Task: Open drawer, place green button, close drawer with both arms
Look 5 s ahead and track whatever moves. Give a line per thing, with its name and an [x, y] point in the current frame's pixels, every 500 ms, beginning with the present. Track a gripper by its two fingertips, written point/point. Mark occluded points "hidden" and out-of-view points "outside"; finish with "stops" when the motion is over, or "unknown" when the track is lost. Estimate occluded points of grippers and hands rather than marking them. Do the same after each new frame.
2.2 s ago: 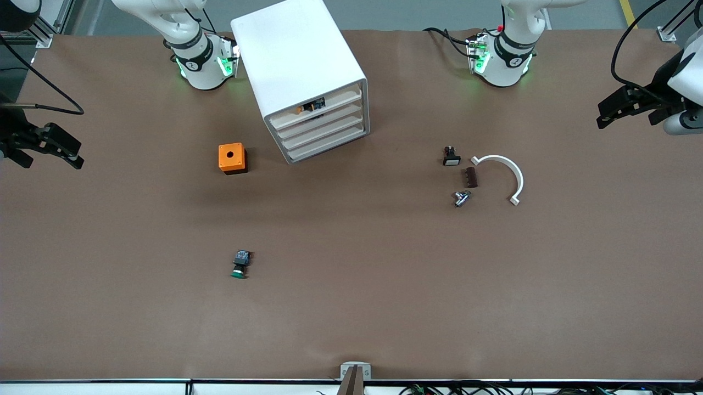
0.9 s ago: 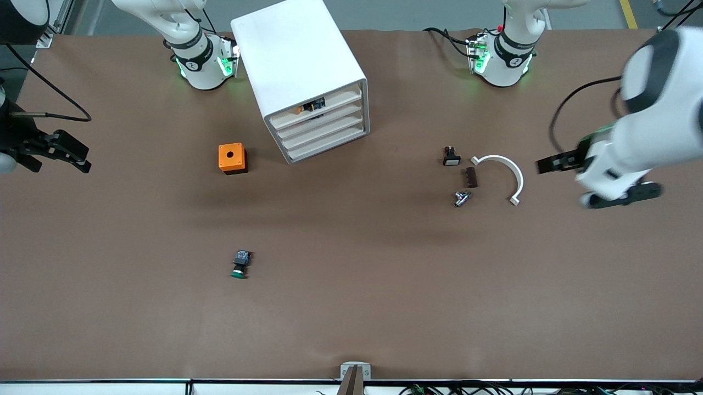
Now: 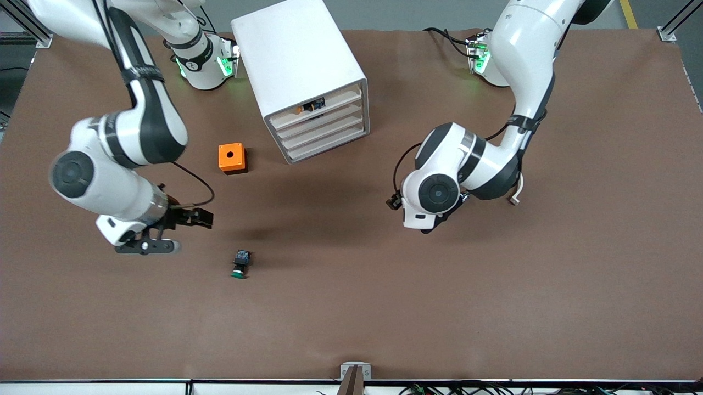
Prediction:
green push button: [241, 263] [241, 263] [241, 263] [239, 264] [234, 262] [228, 252] [225, 234] [253, 208] [296, 184] [321, 178] [328, 183]
white drawer: [310, 101] [310, 101] [310, 101] [310, 101] [310, 101] [312, 106] [319, 123] [334, 155] stops
robot's left gripper: [395, 196]/[418, 175] [366, 178]/[379, 151] [348, 163]/[349, 137] [337, 150]/[331, 133] [329, 139]/[323, 125] [324, 132]/[323, 129] [335, 158]/[334, 155] [348, 191]/[347, 185] [363, 212]/[358, 188] [403, 229]/[397, 198] [445, 236]/[448, 201]
robot's right gripper: [176, 226]/[210, 225] [223, 241]/[251, 245] [232, 247]/[257, 254] [235, 253]/[246, 257] [233, 249]/[244, 254] [229, 236]/[239, 245] [233, 216]/[241, 228] [267, 187]/[274, 200] [310, 168]/[315, 181] [332, 166]/[336, 178] [336, 169]/[340, 185]

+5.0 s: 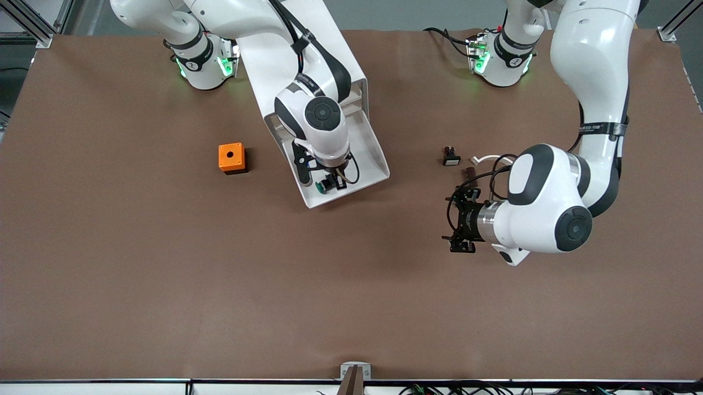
white drawer: [335, 157] [335, 157] [335, 157] [335, 157] [331, 149] [320, 123] [310, 101] stops
robot's left gripper: [445, 236]/[448, 201] [432, 228]/[451, 200] [406, 229]/[433, 212] [364, 223]/[391, 212] [343, 204]/[369, 194] [322, 173]/[348, 162] [308, 149]/[333, 138] [319, 168]/[344, 155] [390, 220]/[415, 197] [483, 219]/[510, 193] [561, 194]/[594, 173]
robot's right gripper: [336, 169]/[340, 185] [325, 175]/[333, 203] [259, 192]/[280, 217] [163, 207]/[193, 225] [98, 189]/[136, 198] [42, 165]/[89, 165] [45, 154]/[91, 155] [38, 155]/[85, 157] stops

